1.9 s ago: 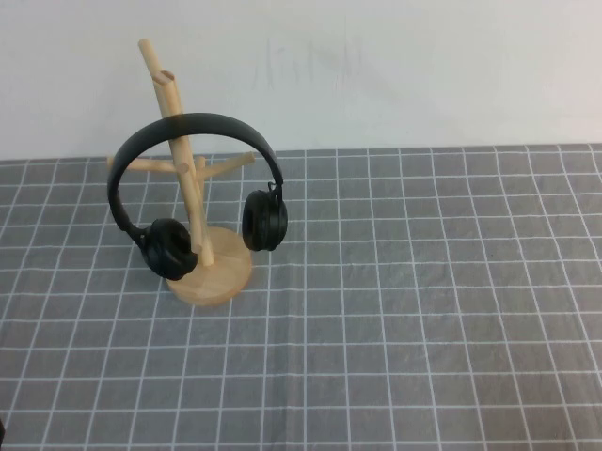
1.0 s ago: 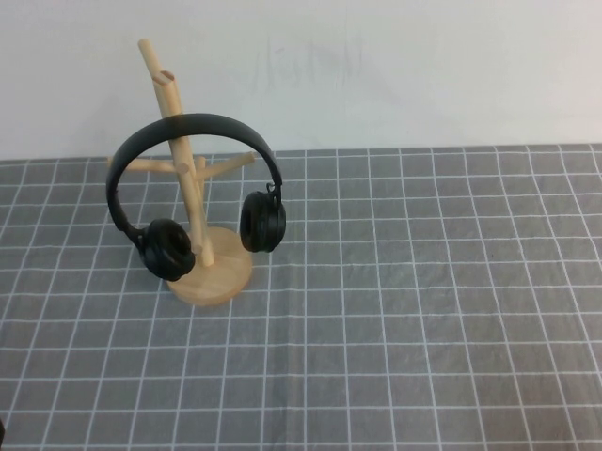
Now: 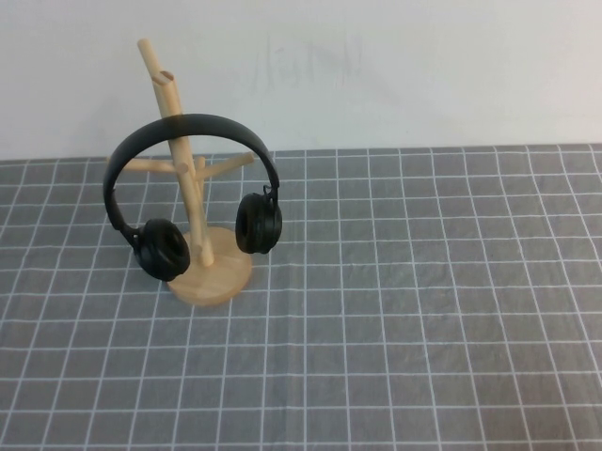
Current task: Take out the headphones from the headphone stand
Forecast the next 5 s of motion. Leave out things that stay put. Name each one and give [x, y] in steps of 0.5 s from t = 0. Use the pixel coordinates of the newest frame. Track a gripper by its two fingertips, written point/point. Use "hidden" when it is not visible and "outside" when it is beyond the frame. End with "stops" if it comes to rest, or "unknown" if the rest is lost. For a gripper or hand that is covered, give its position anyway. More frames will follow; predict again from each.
black headphones: [193, 197] [193, 197] [196, 197] [197, 196] [204, 196] [212, 202] [221, 202] [221, 211] [219, 214] [300, 189] [462, 243]
robot's left gripper: outside outside outside [38, 156]/[38, 156] [112, 153]/[157, 185] [152, 163]/[195, 205] [136, 147]/[183, 185] [152, 165]/[161, 173] [124, 117]/[129, 121] [231, 118]/[237, 122] [404, 166]/[408, 169]

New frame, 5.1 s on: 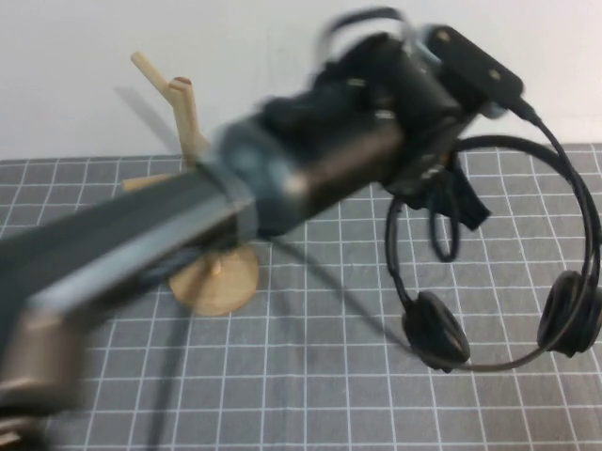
black headphones: [494, 254] [478, 297] [459, 302] [462, 312] [463, 315] stops
robot's left gripper: [417, 172]/[421, 176] [411, 236]/[415, 238] [397, 250]/[400, 253] [397, 270]/[400, 273] [386, 263]/[404, 277] [430, 159]/[442, 165] outside outside outside [6, 353]/[6, 353] outside

